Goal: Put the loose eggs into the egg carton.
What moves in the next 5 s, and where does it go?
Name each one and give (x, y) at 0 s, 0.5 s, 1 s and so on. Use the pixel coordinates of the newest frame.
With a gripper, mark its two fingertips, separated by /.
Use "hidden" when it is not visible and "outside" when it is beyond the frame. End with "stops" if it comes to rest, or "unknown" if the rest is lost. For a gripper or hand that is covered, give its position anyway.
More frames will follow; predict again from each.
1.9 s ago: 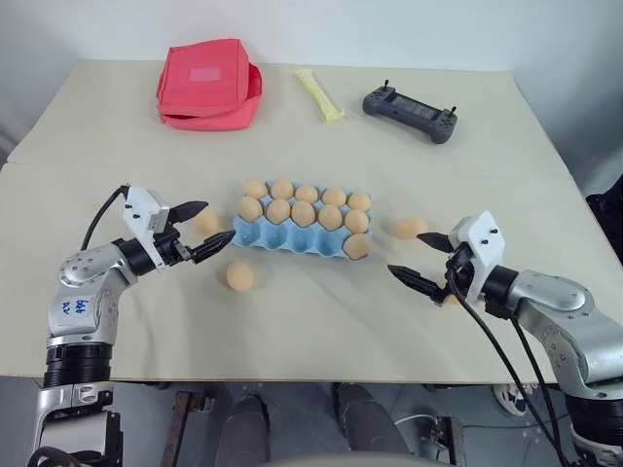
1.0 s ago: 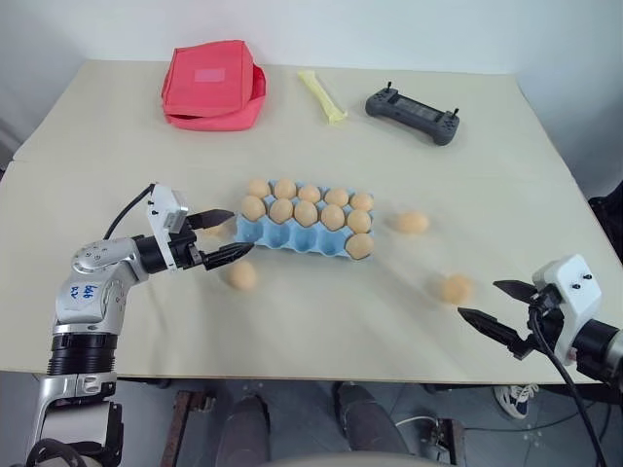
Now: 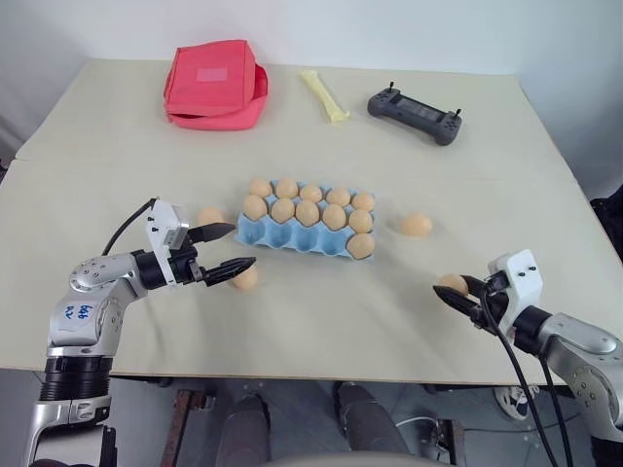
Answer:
brown egg: (453, 287) (386, 229) (334, 224) (326, 239) (325, 242) (325, 241) (325, 241) (326, 241) (323, 241) (320, 241) hidden
brown egg: (417, 225) (407, 224) (410, 222) (410, 222) (410, 222) (409, 221) (409, 221) (412, 220) (409, 212) (330, 190) (299, 215)
brown egg: (242, 276) (238, 278) (235, 281) (235, 281) (235, 280) (235, 278) (236, 277) (237, 278) (234, 278) (231, 278) (229, 280)
brown egg: (210, 221) (204, 222) (200, 224) (200, 225) (201, 223) (201, 223) (203, 223) (204, 224) (202, 226) (200, 225) (194, 228)
left gripper: (236, 227)/(256, 259) (233, 221)/(255, 253) (227, 220)/(250, 250) (224, 218)/(248, 249) (224, 217)/(248, 248) (224, 216)/(247, 246) (224, 214)/(248, 245) (218, 214)/(244, 244) (218, 215)/(244, 245) (209, 210)/(237, 240) (199, 216)/(229, 244)
right gripper: (458, 276)/(432, 287) (393, 216)/(367, 232) (338, 212)/(316, 229) (323, 209)/(299, 234) (378, 217)/(350, 243) (463, 237)/(431, 260) (454, 215)/(422, 234) (412, 198)/(384, 215) (403, 199)/(387, 211) (318, 177)/(306, 194) (290, 201)/(276, 219)

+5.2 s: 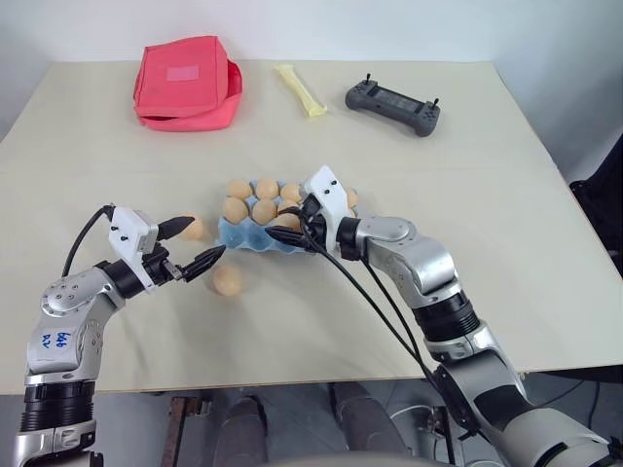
brown egg: (286, 226) (288, 236) (289, 236) (289, 236) (290, 235) (290, 234) (290, 234) (292, 234) stops
brown egg: (228, 281) (228, 281) (229, 282) (229, 281) (230, 279) (232, 276) (243, 237) (261, 217) (268, 227) stops
left gripper: (195, 218)/(226, 246) (186, 221)/(219, 247) (147, 245)/(186, 264) (166, 260)/(205, 278) (195, 265)/(232, 282) (220, 269)/(253, 284) (231, 235)/(260, 247) (253, 206)/(279, 224) (252, 196)/(281, 220) (186, 219)/(222, 240) (159, 230)/(195, 248)
right gripper: (278, 211)/(265, 230) (299, 206)/(278, 237) (381, 219)/(368, 256) (384, 225)/(376, 266) (381, 225)/(374, 267) (378, 226)/(373, 268) (379, 224)/(373, 266) (383, 224)/(375, 265) stops

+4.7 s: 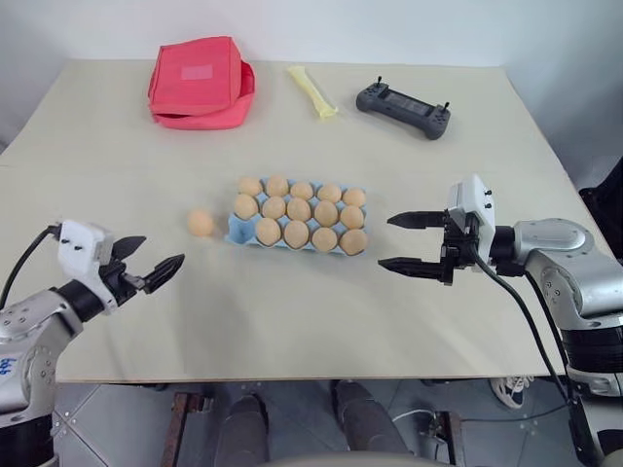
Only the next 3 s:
brown egg: (201, 223) (201, 223) (201, 223) (199, 208) (215, 203) (236, 223) (240, 230)
left gripper: (147, 237)/(185, 255) (168, 226)/(202, 244) (189, 214)/(219, 233) (193, 196)/(224, 213) (211, 189)/(241, 209) (231, 187)/(259, 212) (201, 190)/(229, 218)

